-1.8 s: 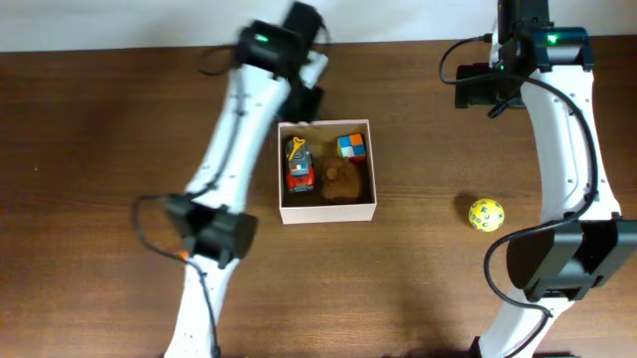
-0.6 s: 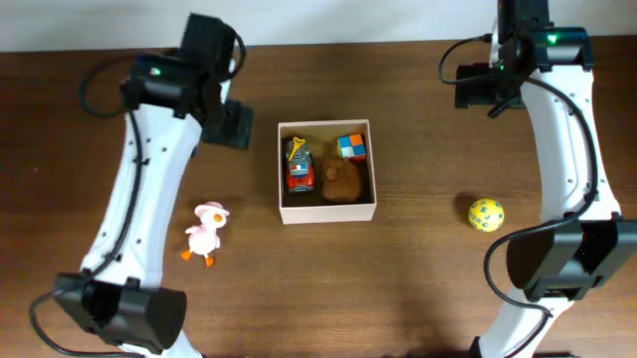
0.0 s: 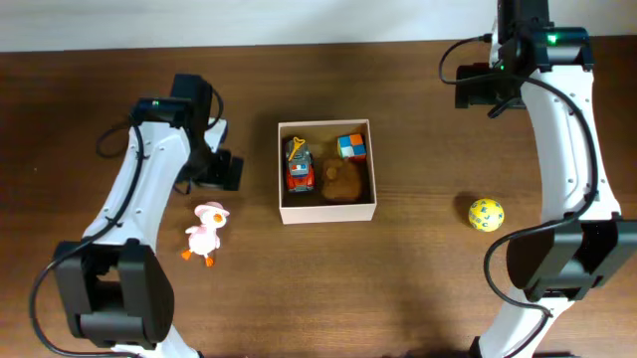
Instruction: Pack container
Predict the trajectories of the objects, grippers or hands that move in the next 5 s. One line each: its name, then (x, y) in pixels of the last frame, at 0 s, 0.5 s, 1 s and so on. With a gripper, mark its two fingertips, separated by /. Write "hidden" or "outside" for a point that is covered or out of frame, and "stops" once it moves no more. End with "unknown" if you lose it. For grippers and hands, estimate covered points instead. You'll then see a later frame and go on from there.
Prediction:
pink and white toy duck: (205, 233) (205, 233) (206, 237) (212, 200) (277, 163) (296, 168) (304, 184) (307, 190) stops
robot's left gripper: (184, 183)/(232, 189) (193, 217)/(236, 222) (203, 235)/(215, 235) (211, 187)/(213, 187) (277, 143)/(279, 144) (309, 157)/(311, 159) (307, 185)/(310, 189) (302, 177)/(321, 202) (262, 93)/(302, 109) (161, 85)/(214, 81) (146, 90)/(200, 83)

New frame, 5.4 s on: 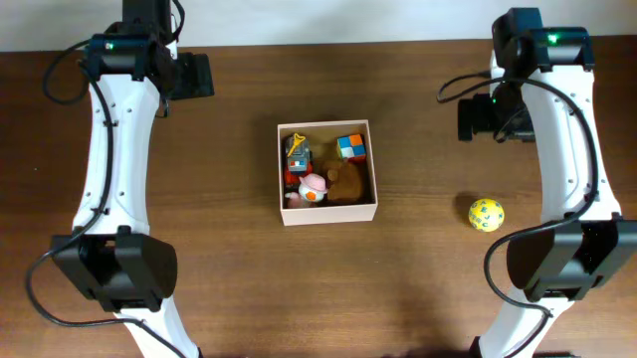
yellow ball with blue letters: (486, 215) (486, 215) (486, 215) (486, 215) (479, 202) (443, 139) (389, 101) (338, 111) (330, 136) (325, 149) (323, 148)
robot's right gripper: (467, 139)/(522, 140) (476, 149)/(530, 156) (467, 189)/(515, 199) (464, 214)/(502, 224) (481, 213)/(493, 216) (470, 160)/(479, 161) (361, 95)/(370, 91) (327, 115)/(336, 110) (322, 133)/(331, 128) (307, 141)/(344, 122) (322, 134)/(322, 134)

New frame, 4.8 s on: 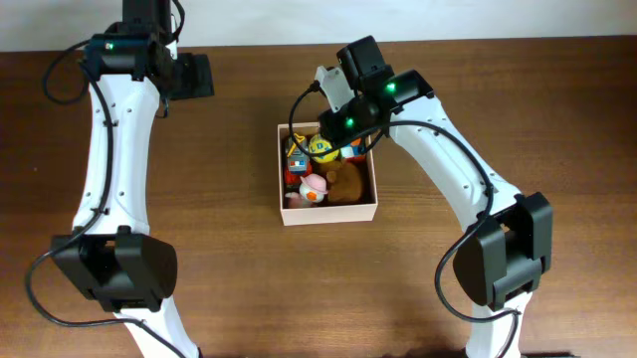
robot's right gripper: (322, 134)/(325, 132) (323, 149)/(323, 149) (322, 151)/(322, 151) (324, 82)/(364, 64) (432, 32)/(486, 26) (436, 31)/(490, 26) (436, 31)/(490, 26) outside outside (510, 133)/(586, 128) (475, 197)/(537, 196)

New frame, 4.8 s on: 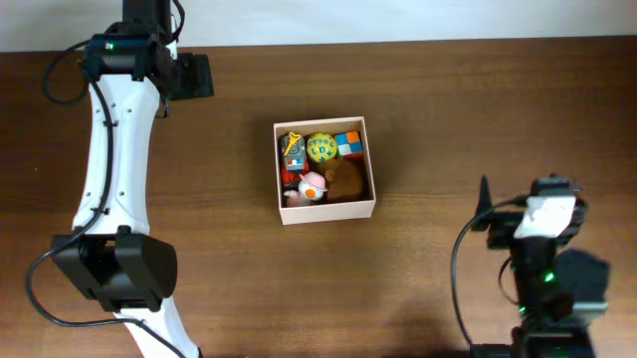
robot's left gripper: (146, 90)/(199, 83) (146, 90)/(199, 84) (146, 90)/(199, 84) (146, 90)/(199, 84) (146, 90)/(199, 84) (146, 90)/(199, 84) (146, 90)/(199, 84) (146, 90)/(199, 83) (107, 67)/(171, 56) (68, 138)/(142, 120) (112, 196)/(174, 181)
robot's right gripper: (485, 178)/(550, 175) (467, 208)/(526, 206) (459, 216)/(515, 213) (455, 218)/(510, 215) stops

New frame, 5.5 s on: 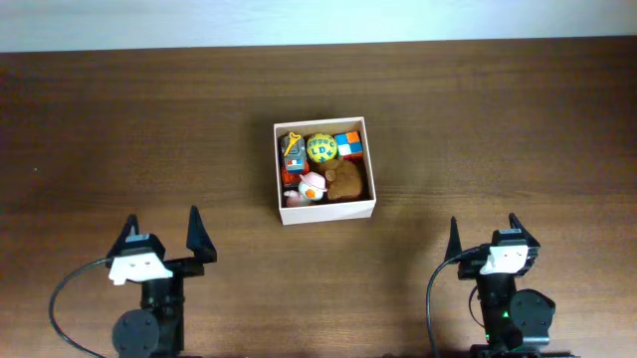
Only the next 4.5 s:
robot's left gripper: (130, 218)/(187, 207) (137, 225)/(193, 215) (147, 233)/(200, 223) stops

